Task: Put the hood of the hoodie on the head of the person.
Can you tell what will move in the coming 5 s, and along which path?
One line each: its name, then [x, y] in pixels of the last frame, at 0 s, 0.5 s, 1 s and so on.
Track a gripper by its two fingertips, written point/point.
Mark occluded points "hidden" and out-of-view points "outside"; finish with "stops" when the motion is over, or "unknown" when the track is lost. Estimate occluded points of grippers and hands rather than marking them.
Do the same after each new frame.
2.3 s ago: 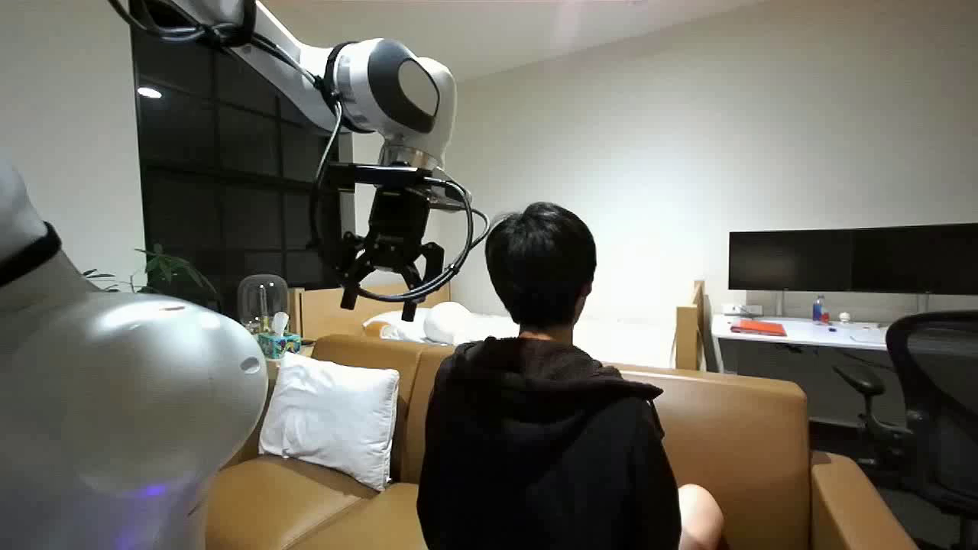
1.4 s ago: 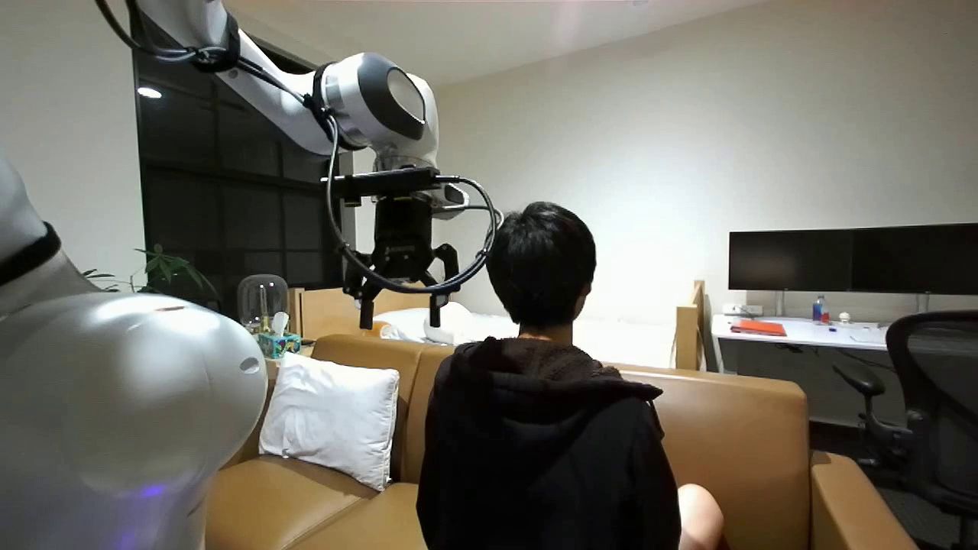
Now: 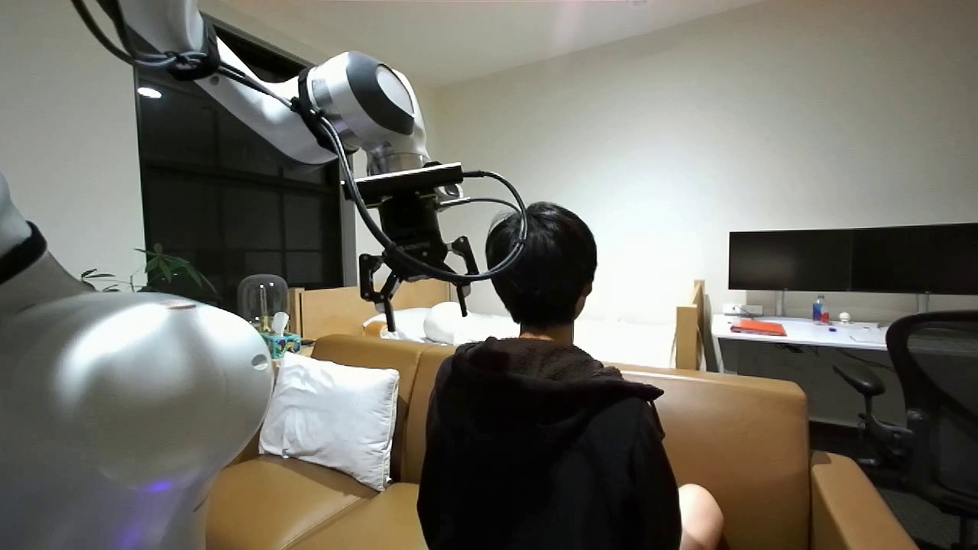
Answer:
gripper: [463, 316]/[398, 331] [480, 331]/[415, 350] [489, 345]/[424, 364] [489, 342]/[426, 362] [504, 353]/[447, 377] [524, 368]/[470, 394] [532, 355]/[482, 382] [528, 347]/[482, 373] [524, 351]/[477, 377] stops

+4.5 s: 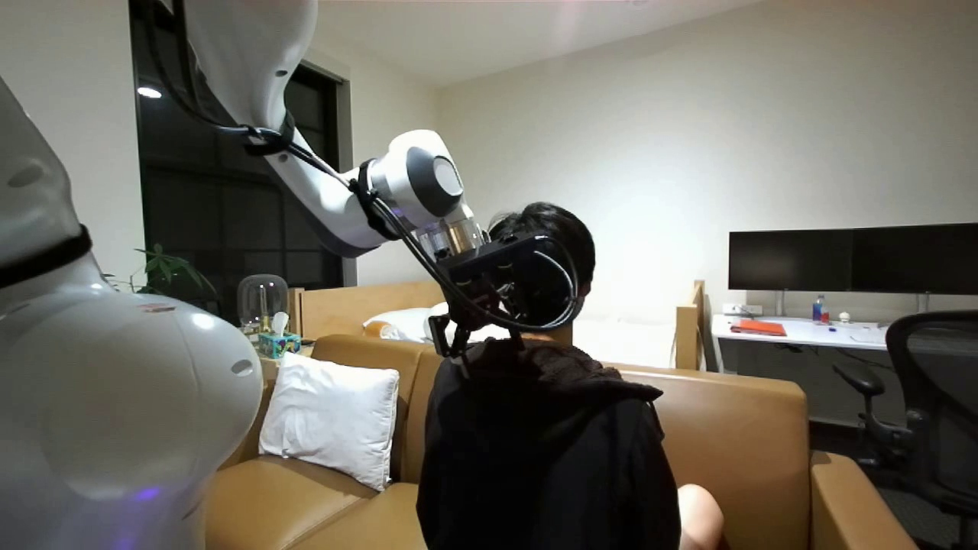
black hoodie hood: [539, 390] [539, 390] [539, 390] [539, 390] [539, 390] [539, 392] [538, 376] [537, 351] [539, 318] [539, 308] [537, 307]
gripper: [519, 351]/[473, 376] [518, 356]/[471, 381] [515, 368]/[476, 388] [506, 378]/[490, 386] [500, 382]/[497, 383] [499, 376]/[495, 377] [511, 323]/[508, 325] [529, 278]/[525, 280] [546, 236]/[542, 238] [541, 222]/[538, 223] [533, 223]/[529, 224]

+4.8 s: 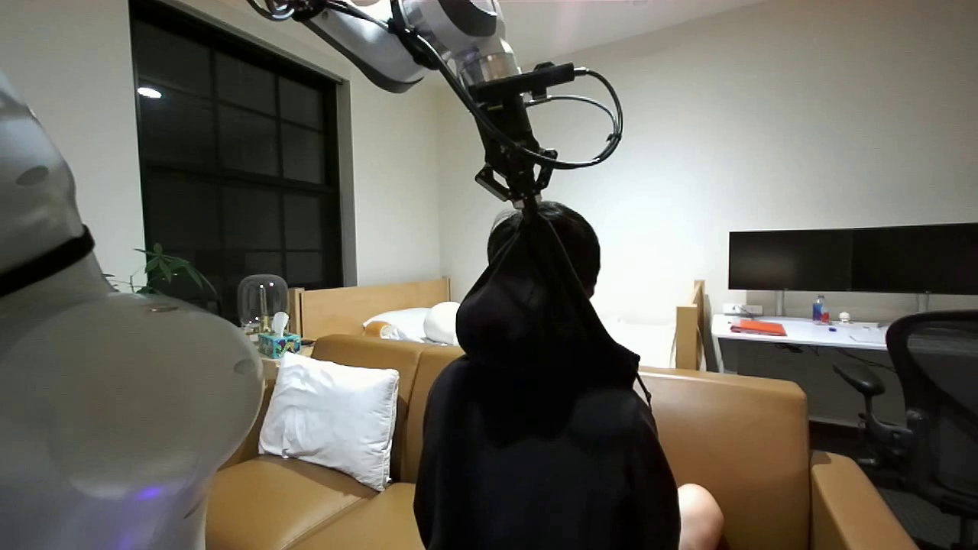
black hoodie hood: [538, 307] [536, 308] [535, 309] [535, 309] [539, 301] [545, 291] [548, 282] [543, 282] [538, 281] [540, 283] [552, 285]
gripper: [537, 222]/[533, 223] [529, 227]/[525, 228] [529, 228]/[526, 229] [526, 233]/[523, 233] [535, 207]/[532, 209] [551, 182]/[548, 184] [558, 169]/[555, 170] [545, 178]/[542, 179] [533, 178]/[530, 179] [536, 184]/[533, 185] [569, 195]/[566, 196]

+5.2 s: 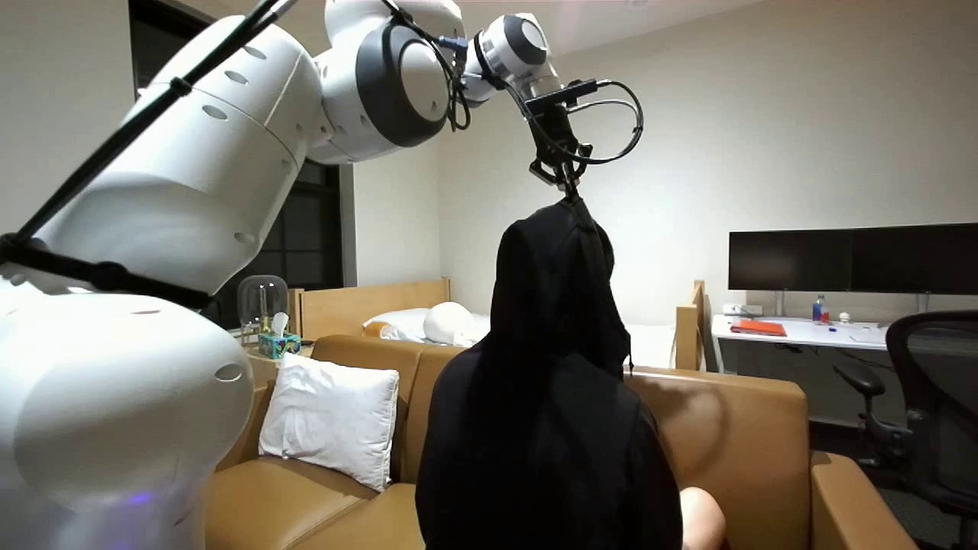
black hoodie hood: [558, 286] [559, 283] [561, 282] [564, 285] [568, 287] [570, 285] [573, 290] [578, 296] stops
gripper: [576, 199]/[573, 200] [573, 189]/[571, 190] [575, 183]/[572, 184] [582, 192]/[579, 193] [596, 199]/[593, 200] [594, 195]/[591, 196] [597, 209]/[594, 210] [615, 234]/[612, 235] [628, 244]/[625, 244] [625, 244]/[622, 245] [635, 242]/[619, 246]

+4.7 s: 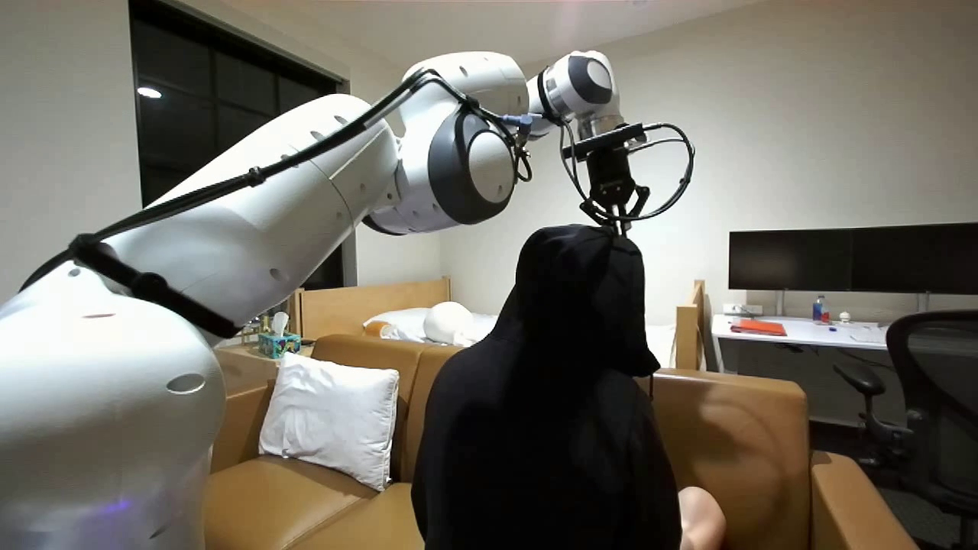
gripper: [626, 244]/[622, 245] [644, 238]/[617, 245] [660, 224]/[612, 235] [664, 201]/[615, 211] [651, 183]/[603, 193] [622, 167]/[577, 176] [592, 167]/[549, 175] [586, 160]/[543, 169] [584, 165]/[541, 173] [584, 166]/[541, 174] [567, 168]/[525, 175]

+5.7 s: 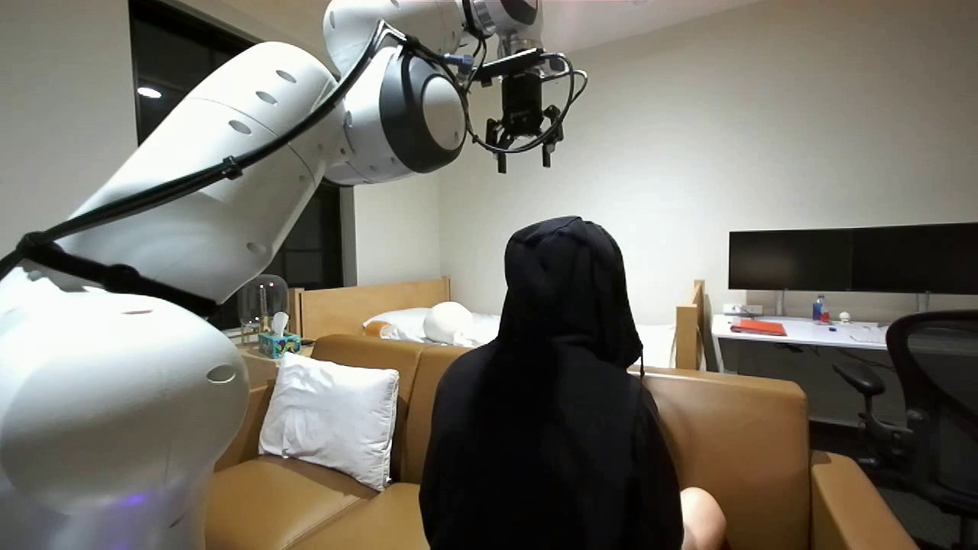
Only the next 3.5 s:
gripper: [545, 167]/[505, 173] [533, 163]/[493, 168] [518, 170]/[477, 173] [515, 173]/[475, 176] [501, 178]/[460, 180] [478, 197]/[437, 196] [458, 205]/[416, 201] [455, 221]/[412, 218]

